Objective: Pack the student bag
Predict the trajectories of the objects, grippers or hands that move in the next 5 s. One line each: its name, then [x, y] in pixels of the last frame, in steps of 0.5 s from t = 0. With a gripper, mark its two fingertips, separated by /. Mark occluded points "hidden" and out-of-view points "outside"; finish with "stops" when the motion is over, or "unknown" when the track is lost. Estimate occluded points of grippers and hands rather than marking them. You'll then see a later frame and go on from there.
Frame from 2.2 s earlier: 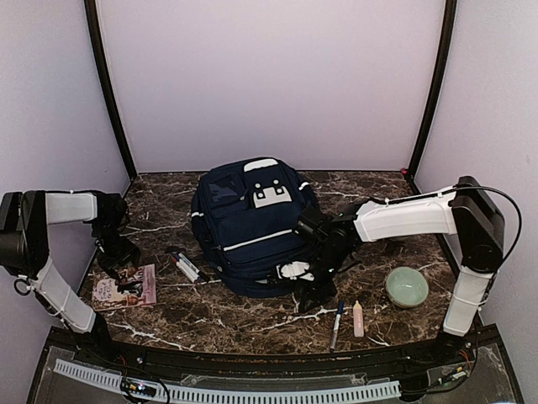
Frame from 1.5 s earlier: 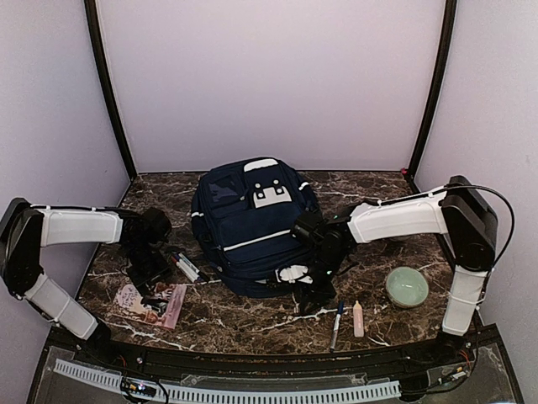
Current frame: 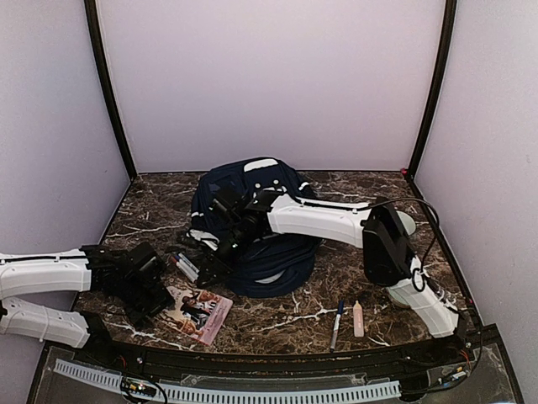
pink illustrated book: [194, 312] [194, 312] [197, 311] [198, 309] [198, 308] [198, 306] [198, 297] [200, 281] [201, 265] stops
robot's left gripper: [153, 324]/[173, 307] [156, 324]/[173, 307] [165, 322]/[179, 306] [167, 320]/[180, 305] [167, 319]/[180, 304] [167, 319]/[179, 304] [166, 318]/[177, 304] [159, 319]/[171, 304] [173, 300]/[184, 284] [175, 293]/[183, 276] [169, 299]/[176, 280]
robot's right gripper: [200, 287]/[204, 279] [202, 299]/[209, 289] [205, 298]/[213, 291] [208, 293]/[212, 292] [210, 292]/[212, 292] [202, 289]/[205, 289] [204, 290]/[205, 289] [203, 277]/[203, 277] [215, 254]/[215, 254] stops

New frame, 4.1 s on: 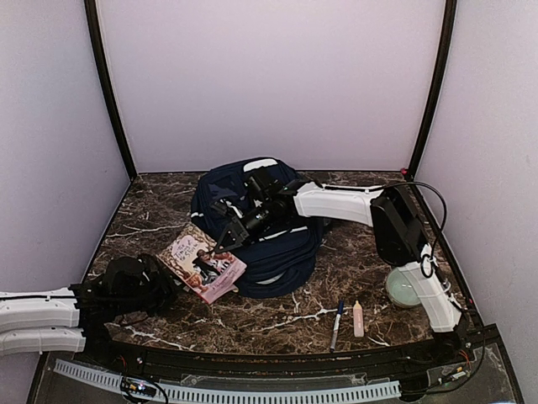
pink illustrated book: [202, 263] [202, 266] [203, 268] [203, 268] [200, 266] [198, 253] [223, 233] [248, 219] [248, 205] stops
robot's left gripper: [177, 295]/[188, 280] [173, 293]/[179, 274] [167, 303]/[174, 284] [180, 289]/[190, 272] [189, 281]/[194, 271] [182, 253]/[183, 252] [222, 227]/[223, 227] [234, 211]/[235, 211] [228, 202]/[228, 202] stops
robot's right gripper: [216, 252]/[216, 253] [216, 254]/[216, 254] [217, 256]/[218, 256] [219, 258]/[219, 258] [219, 260]/[220, 260] [223, 251]/[230, 251] [264, 196]/[268, 195] [266, 215]/[266, 216] [271, 210]/[267, 213] [258, 205]/[257, 209] [256, 206]/[256, 206]

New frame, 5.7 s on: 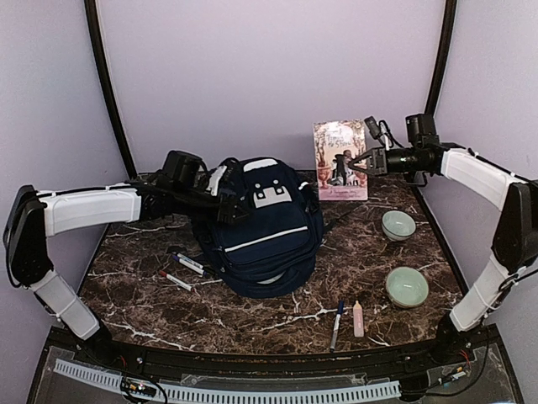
pink illustrated book: [340, 161] [356, 171] [361, 174] [362, 172] [369, 171] [365, 192] [341, 233] [313, 255] [294, 254] [279, 245] [264, 237]
navy blue backpack: [256, 226] [256, 226] [256, 226] [256, 226] [257, 226] [257, 224] [254, 218] [251, 212] [251, 213] [252, 216] [253, 219]
robot's left gripper: [243, 215]/[253, 215] [297, 245]/[305, 253] [298, 252]/[306, 263] [296, 255]/[301, 263] [296, 245]/[297, 246] [290, 204]/[291, 205] [284, 186]/[285, 188] [283, 179]/[284, 181] [271, 180]/[273, 181] [270, 184]/[271, 185] [266, 186]/[267, 187]
robot's right gripper: [349, 165]/[349, 165] [369, 178]/[370, 178] [370, 179]/[371, 179] [370, 177]/[370, 177] [379, 166]/[379, 166] [378, 198]/[379, 198] [347, 236]/[347, 236] [325, 256]/[325, 256] [292, 251]/[292, 252] [272, 231]/[272, 232] [273, 228]/[285, 235]

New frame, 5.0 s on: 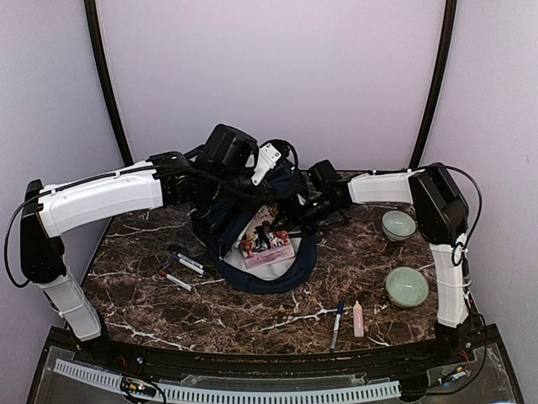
pink illustrated book: [264, 237] [265, 237] [264, 236] [262, 234] [262, 229] [261, 224] [259, 219] hidden hidden hidden hidden
robot's left gripper: [266, 186]/[268, 187] [263, 185]/[264, 187] [261, 182]/[262, 183] [257, 180]/[258, 180] [257, 180]/[259, 181] [260, 183]/[261, 184] [261, 186]/[263, 187] [270, 205]/[271, 206] [289, 234]/[291, 236] [268, 214]/[283, 227] [198, 235]/[217, 242]
robot's right gripper: [273, 228]/[284, 235] [293, 243]/[305, 241] [289, 256]/[295, 245] [274, 266]/[275, 239] [272, 249]/[273, 225] [265, 227]/[271, 205] [282, 241]/[288, 217] [329, 254]/[335, 236] [337, 217]/[346, 203] [332, 218]/[345, 201] [314, 240]/[326, 226]

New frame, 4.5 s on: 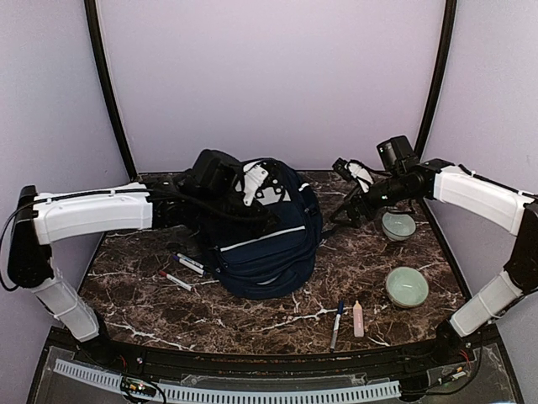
robot's left gripper: [263, 209]/[278, 221] [197, 237]/[215, 243] [213, 259]/[222, 262] [255, 281]/[264, 285] [270, 273]/[279, 283] [256, 269]/[260, 282] [258, 275]/[260, 285] [258, 277]/[260, 291] [256, 276]/[258, 289] [256, 276]/[256, 277] [250, 265]/[250, 266]
robot's right gripper: [331, 218]/[346, 201] [313, 241]/[324, 228] [307, 246]/[316, 239] [316, 232]/[325, 228] [326, 198]/[343, 189] [340, 166]/[352, 157] [334, 195]/[341, 188] [325, 205]/[331, 198] [320, 212]/[325, 204] [316, 221]/[320, 215] [286, 265]/[288, 262]

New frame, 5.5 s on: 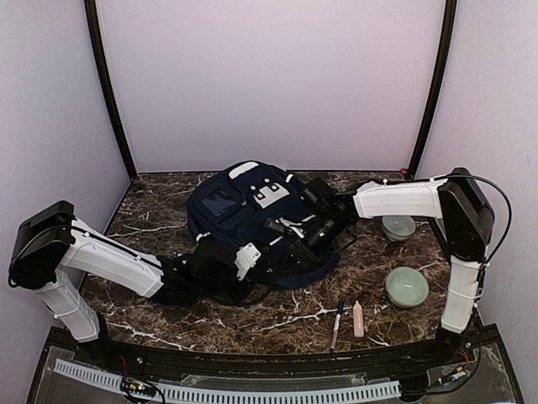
robot's left gripper: [259, 272]/[260, 273] [263, 276]/[264, 276] [263, 277]/[263, 278] [265, 278]/[266, 279] [267, 279]/[267, 279] [282, 274]/[283, 274] [296, 263]/[297, 263] stops
robot's right gripper: [280, 275]/[283, 271] [267, 276]/[273, 274] [265, 275]/[267, 276] [262, 269]/[264, 272] [260, 260]/[263, 260] [306, 229]/[307, 225] [314, 255]/[314, 246] [310, 277]/[308, 261] [311, 274]/[310, 258] [311, 273]/[309, 257] [312, 263]/[311, 248]

